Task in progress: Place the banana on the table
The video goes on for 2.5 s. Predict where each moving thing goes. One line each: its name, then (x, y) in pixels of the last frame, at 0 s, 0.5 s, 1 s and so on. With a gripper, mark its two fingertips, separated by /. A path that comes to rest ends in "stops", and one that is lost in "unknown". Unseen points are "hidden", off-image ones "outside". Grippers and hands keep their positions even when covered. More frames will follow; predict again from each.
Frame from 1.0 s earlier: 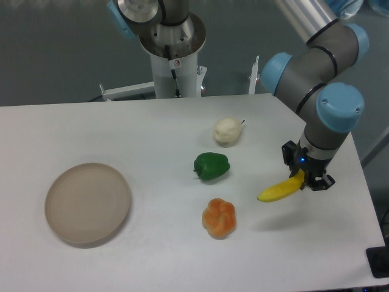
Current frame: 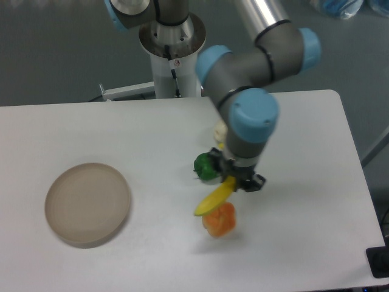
yellow banana: (227, 181) (190, 191) (165, 195) (160, 196) stops
gripper: (235, 186)/(232, 184) (192, 195)/(189, 194) (169, 197)/(161, 194) (180, 201)/(149, 192) (247, 202)/(214, 189) (306, 184)/(279, 161)

